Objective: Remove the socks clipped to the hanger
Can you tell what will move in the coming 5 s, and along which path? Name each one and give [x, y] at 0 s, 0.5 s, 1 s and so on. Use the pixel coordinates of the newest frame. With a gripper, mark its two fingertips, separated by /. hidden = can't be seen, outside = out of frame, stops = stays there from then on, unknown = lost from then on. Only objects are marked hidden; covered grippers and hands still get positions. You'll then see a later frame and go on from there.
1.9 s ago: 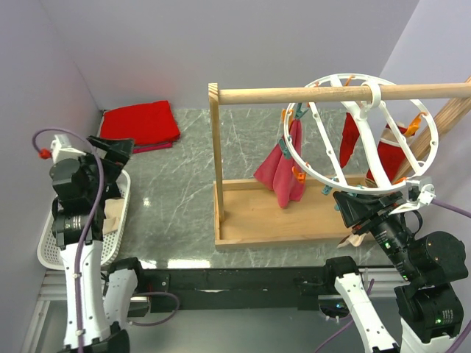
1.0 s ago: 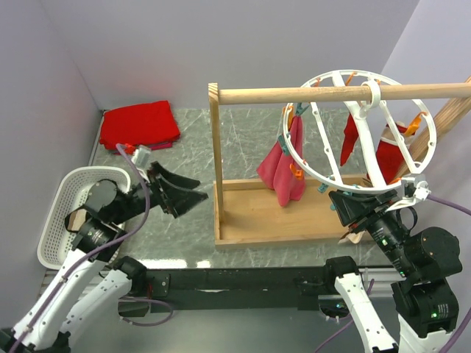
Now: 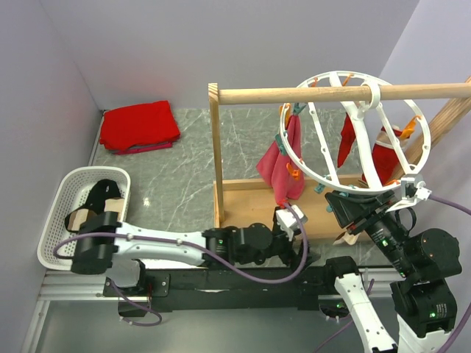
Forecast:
white round clip hanger: [355, 132] [352, 135] [349, 136] [352, 135] [359, 140] [354, 141] [351, 141] [352, 141] [355, 140] stops
beige and brown sock: [353, 220] [355, 220] [356, 220] hidden hidden [328, 211] [312, 213] [319, 222] [329, 231] [335, 231] [339, 230]
red Christmas sock: [383, 157] [379, 161] [377, 163] [380, 162] [391, 168] [386, 188] [386, 191] [384, 196] [391, 189] [394, 187] [394, 185]
red Christmas sock: [348, 134] [344, 137] [342, 138] [343, 137] [357, 142] [365, 145] [365, 154] [370, 158] [369, 155] [369, 152] [369, 151]
robot's left gripper: [302, 233]/[319, 256] [328, 227]/[349, 254] [342, 224]/[363, 250] [340, 230]/[341, 231] [325, 225]/[326, 225] [311, 222]/[312, 222] [292, 222]/[293, 222] [304, 236]/[305, 236] [319, 242]/[319, 242] [324, 245]/[325, 246] [326, 248]/[327, 249]
robot's right gripper: [327, 194]/[333, 192] [327, 195]/[331, 193] [326, 195]/[330, 193] [323, 197]/[329, 194] [312, 220]/[329, 206] [321, 254]/[338, 233] [336, 228]/[359, 219] [334, 200]/[357, 196] [334, 199]/[357, 195] [341, 197]/[360, 195] [342, 197]/[359, 195]

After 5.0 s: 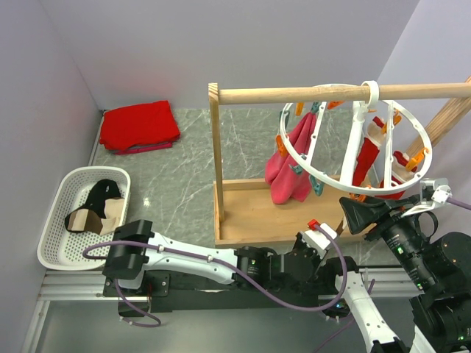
beige and brown sock: [339, 229] [341, 225] [339, 223] [331, 237] [318, 262] [280, 261] [223, 233] [182, 201] [133, 191] [106, 195] [100, 196]
red Christmas sock: [369, 151] [369, 143] [369, 142] [369, 141] [369, 142] [369, 146] stops
robot's left gripper: [326, 248]/[327, 249] [326, 248]/[327, 249] [323, 250]/[323, 251] [322, 251]/[323, 252] [317, 255]/[318, 256] [284, 254]/[285, 254] [226, 222]/[227, 222] [181, 188]/[182, 187] [119, 156]/[120, 156] [95, 191]/[102, 176] [116, 183]/[124, 160]
robot's right gripper: [342, 197]/[359, 195] [348, 196]/[357, 195] [346, 195]/[354, 195] [346, 196]/[355, 195] [347, 196]/[354, 195] [344, 195]/[350, 194] stops

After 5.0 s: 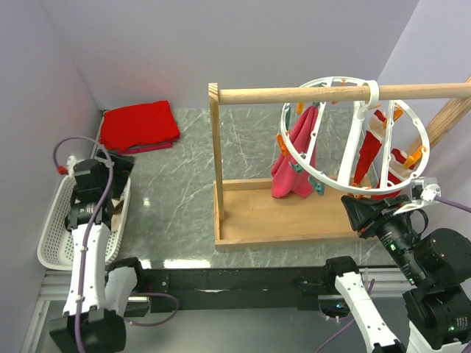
red Christmas sock: [390, 181] [389, 181] [388, 183] [381, 188] [378, 188] [378, 188] [378, 189] [368, 199] [352, 234] [353, 224] [344, 226]
red Christmas sock: [369, 147] [369, 146] [369, 148] [369, 152] [370, 153] [371, 154] [370, 154] [376, 175] [381, 193] [374, 197] [373, 199]
pink cloth: [295, 157] [296, 156] [296, 156] [300, 156] [303, 154] [305, 154] [306, 154] [312, 161] [323, 171] stops
robot's left gripper: [124, 180]/[133, 158] [194, 192]/[210, 184] [234, 209]/[244, 218] [285, 223]/[301, 244] [280, 186]/[304, 201] [284, 170]/[310, 179] [296, 166]/[305, 170] [284, 149]/[289, 150] [278, 143]/[282, 143] stops
robot's right gripper: [344, 196]/[349, 195] [343, 197]/[348, 196] [341, 197]/[346, 196] [324, 198]/[328, 196] [322, 199]/[325, 197] [322, 200]/[326, 198] [323, 200]/[326, 199] [320, 210]/[332, 205] [349, 224]/[366, 216] [375, 210]/[397, 211] [357, 191]/[377, 190]

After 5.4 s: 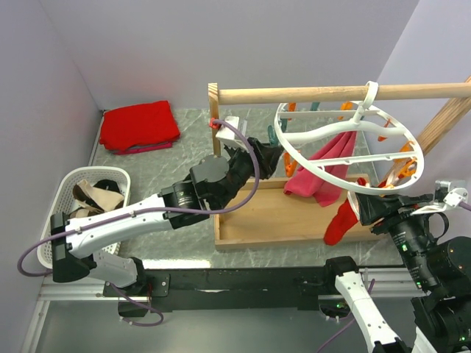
white round clip hanger: [349, 140] [346, 140] [343, 140] [342, 139] [341, 139] [341, 139] [341, 138] [339, 137] stops
red Christmas sock: [343, 218] [340, 221] [337, 223] [337, 223] [338, 221] [336, 222] [327, 224] [290, 233] [229, 230] [181, 193] [124, 162]
red Christmas sock: [379, 189] [376, 192] [372, 198] [376, 191] [374, 194] [376, 195] [374, 195] [367, 198] [355, 201] [363, 196] [360, 201]
robot's left gripper: [273, 145]/[282, 146] [264, 186]/[282, 203] [290, 224]/[306, 247] [307, 222]/[327, 245] [335, 215]/[356, 237] [339, 218]/[343, 221] [336, 221]/[337, 222] [292, 236]/[292, 237] [228, 229]/[228, 229] [181, 184]/[181, 184] [120, 152]/[121, 152]
robot's right gripper: [358, 188]/[371, 187] [356, 188]/[367, 187] [351, 189]/[362, 188] [350, 189]/[360, 188] [349, 190]/[359, 189] [348, 191]/[358, 190] [351, 191]/[357, 190] [348, 191]/[355, 190] stops

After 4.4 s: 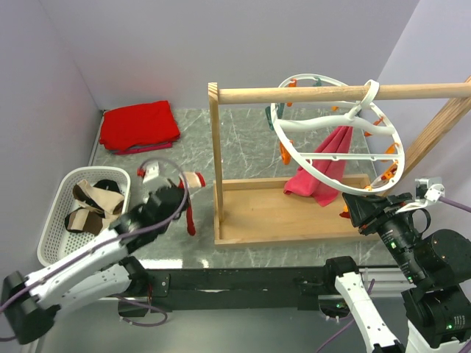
red Christmas sock: [188, 197] [132, 167] [108, 183] [98, 193] [99, 198] stops
red Christmas sock: [364, 196] [361, 200] [358, 202] [362, 199] [359, 202] [362, 200] [357, 203] [359, 205] [354, 215] stops
robot's left gripper: [186, 192]/[186, 192] [129, 152]/[130, 151] [94, 185]/[94, 184] [80, 191]/[80, 190] [78, 197]/[82, 171] [138, 157]/[153, 141] [193, 178]/[204, 185] [256, 225]/[257, 245] [318, 219]/[338, 245] [338, 210]/[357, 235] [348, 210]/[358, 222]
robot's right gripper: [345, 192]/[352, 191] [347, 192]/[353, 191] [347, 193]/[353, 192] [347, 193]/[353, 192] [347, 193]/[353, 192] [346, 194]/[352, 193] [344, 194]/[350, 192] [340, 195]/[345, 194] [335, 199]/[340, 197] stops

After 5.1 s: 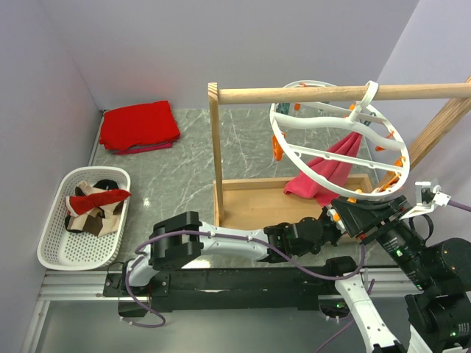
white round clip hanger: [340, 140] [339, 138] [339, 139] [338, 138] [338, 137] [337, 137] [337, 136] [337, 136] [336, 135] [335, 133] [333, 130]
red Christmas sock: [356, 217] [347, 208] [337, 209] [325, 210] [322, 218] [336, 230] [340, 234] [344, 236] [344, 243] stops
robot's left gripper: [352, 217]/[354, 220] [344, 222]/[344, 222] [335, 224]/[335, 224] [316, 219]/[316, 219] [313, 231]/[313, 231] [327, 252]/[327, 252] [331, 252]/[331, 252] [336, 254]/[336, 254] [339, 257]/[339, 257] stops
robot's right gripper: [333, 200]/[338, 198] [327, 209]/[341, 201] [336, 225]/[358, 212] [355, 219]/[380, 215] [363, 199]/[383, 207] [371, 202]/[390, 210] [376, 208]/[397, 215] [366, 199]/[382, 204] [367, 194]/[384, 200] [365, 190]/[371, 192] [357, 189]/[367, 191]

